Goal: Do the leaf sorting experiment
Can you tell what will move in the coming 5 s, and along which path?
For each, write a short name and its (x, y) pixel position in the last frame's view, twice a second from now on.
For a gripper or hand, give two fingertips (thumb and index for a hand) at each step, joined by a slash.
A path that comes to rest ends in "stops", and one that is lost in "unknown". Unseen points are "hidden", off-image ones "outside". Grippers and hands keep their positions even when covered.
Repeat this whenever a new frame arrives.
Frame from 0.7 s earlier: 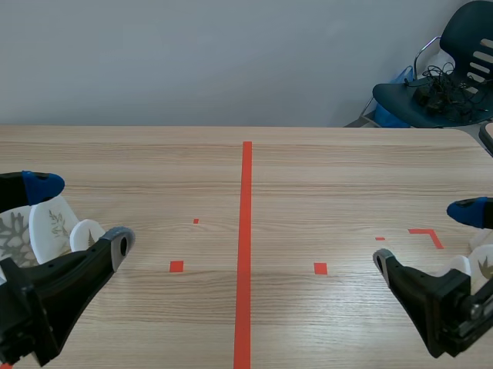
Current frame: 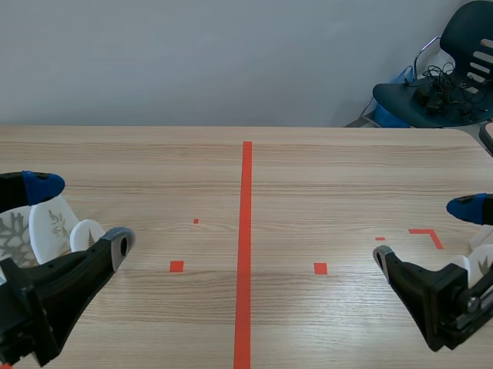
white arched tile with green leaf print: hidden hidden (216, 277) (233, 260) (233, 259) (233, 259) (233, 259) (232, 254) (231, 246) (230, 238) (313, 250)
human hand: outside outside (190, 297)/(246, 287) (190, 313)/(247, 299) outside outside outside outside outside outside outside
robot's right gripper: (375, 245)/(446, 204) (375, 245)/(446, 204) (375, 245)/(446, 204) (375, 245)/(446, 204) (374, 245)/(445, 204) (309, 230)/(366, 181) (239, 278)/(289, 235) (206, 265)/(253, 219) (216, 262)/(226, 252) (221, 233)/(225, 228) (294, 210)/(300, 207)

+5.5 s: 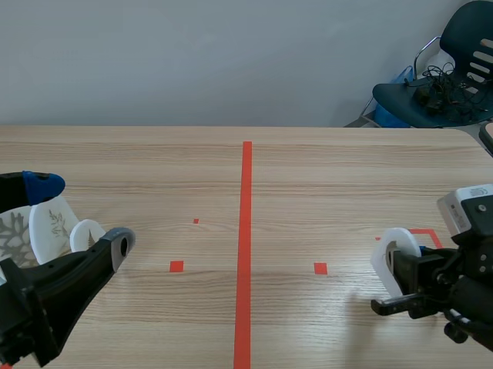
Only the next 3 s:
white arched tile with green leaf print: (396, 263) (441, 273) (463, 282) (460, 285) stops
robot's right gripper: (389, 247)/(396, 246) (430, 271)/(438, 272) (457, 266)/(482, 269) (451, 215)/(487, 217) (391, 123)/(470, 96) (316, 217)/(388, 175) (317, 213)/(389, 170)

